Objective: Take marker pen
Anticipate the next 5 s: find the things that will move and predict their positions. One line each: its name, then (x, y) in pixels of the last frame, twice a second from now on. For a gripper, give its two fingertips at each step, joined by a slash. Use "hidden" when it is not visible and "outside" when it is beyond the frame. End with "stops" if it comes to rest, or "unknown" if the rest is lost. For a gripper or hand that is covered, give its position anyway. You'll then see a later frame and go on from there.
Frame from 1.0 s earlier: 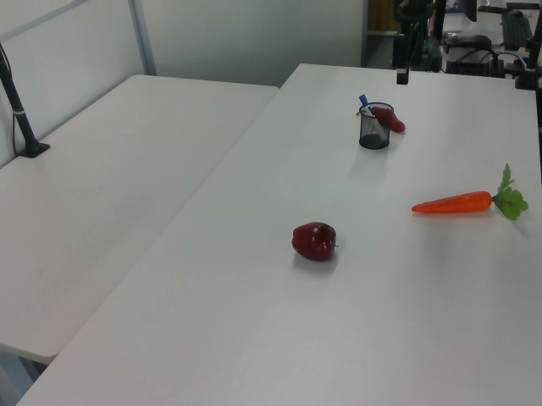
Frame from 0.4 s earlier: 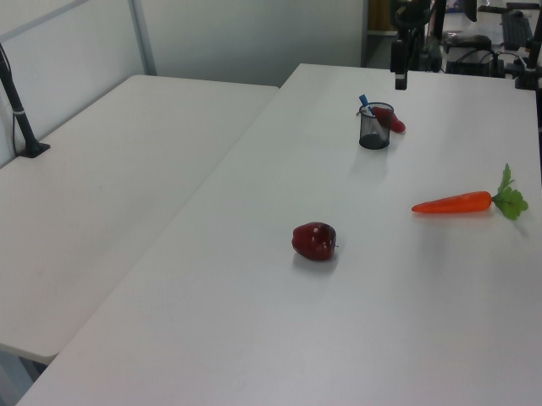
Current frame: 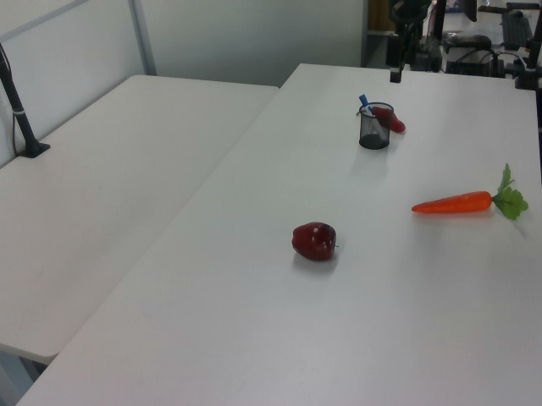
blue and white marker pen: (373, 118) (373, 118) (373, 118) (373, 118) (374, 118) (376, 114) (372, 94) (364, 70) (356, 103) (363, 155) (366, 187)
gripper: (409, 65)/(395, 82) (398, 59)/(379, 73) (385, 69)/(366, 83) (375, 87)/(360, 99) (369, 96)/(361, 103) (365, 98)/(362, 101) (362, 76)/(358, 78) (357, 44)/(354, 47) (341, 80)/(338, 82) (343, 137)/(341, 140) (346, 173)/(344, 177)

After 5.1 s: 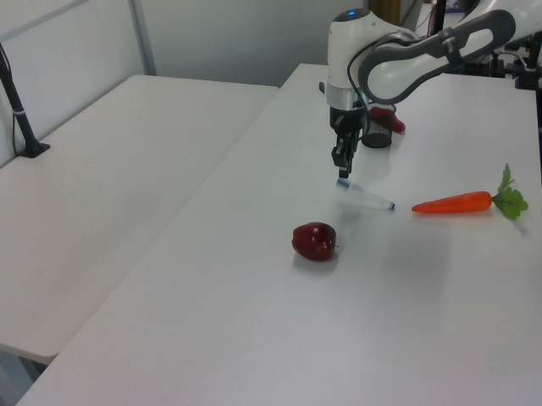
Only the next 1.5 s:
blue and white marker pen: (366, 195) (365, 202) stops
gripper: (346, 173)/(343, 178) (350, 160)/(341, 177) (372, 106)/(362, 125) (412, 62)/(402, 80)

